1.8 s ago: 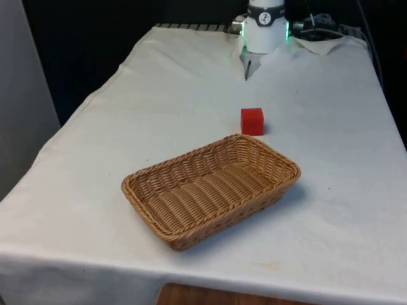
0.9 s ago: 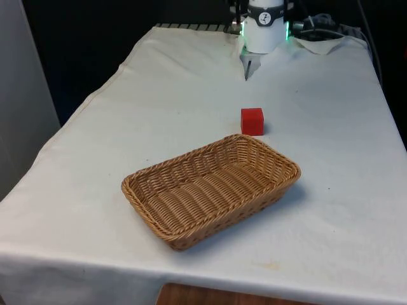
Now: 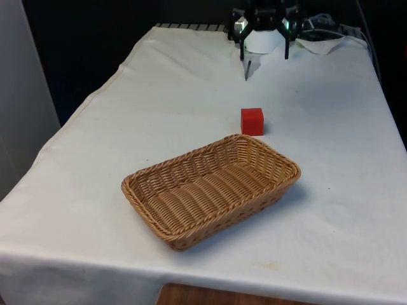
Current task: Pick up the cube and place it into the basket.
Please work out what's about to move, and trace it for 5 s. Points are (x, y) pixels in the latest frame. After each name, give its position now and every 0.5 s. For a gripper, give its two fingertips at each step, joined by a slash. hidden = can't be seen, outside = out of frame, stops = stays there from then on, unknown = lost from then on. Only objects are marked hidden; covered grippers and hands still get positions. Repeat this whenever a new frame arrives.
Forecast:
red cube: (252, 121) (252, 121) (252, 121) (252, 121) (252, 121) (252, 121) (253, 117) (253, 113) (254, 108) (254, 101) (255, 100)
black two-finger gripper: (242, 60)/(286, 58) (242, 75)/(285, 74) (241, 93)/(282, 93) (237, 111)/(277, 112) (235, 121)/(273, 123) (235, 121)/(274, 123) (237, 119)/(271, 120) (239, 116)/(269, 117) (241, 112)/(267, 113) (240, 104)/(268, 106) (240, 104)/(269, 105)

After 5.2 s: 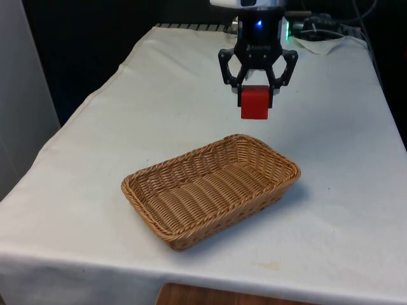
red cube: (255, 102) (252, 113) (238, 140) (223, 163) (216, 178) (221, 190) (224, 194) stops
black two-finger gripper: (240, 106)/(270, 107) (237, 118)/(268, 119) (223, 144)/(254, 146) (207, 167)/(239, 169) (199, 180)/(234, 181) (196, 179)/(241, 179) (194, 171)/(244, 170) (192, 151)/(243, 149) (192, 131)/(241, 128) (192, 118)/(240, 115) (190, 110)/(237, 108)

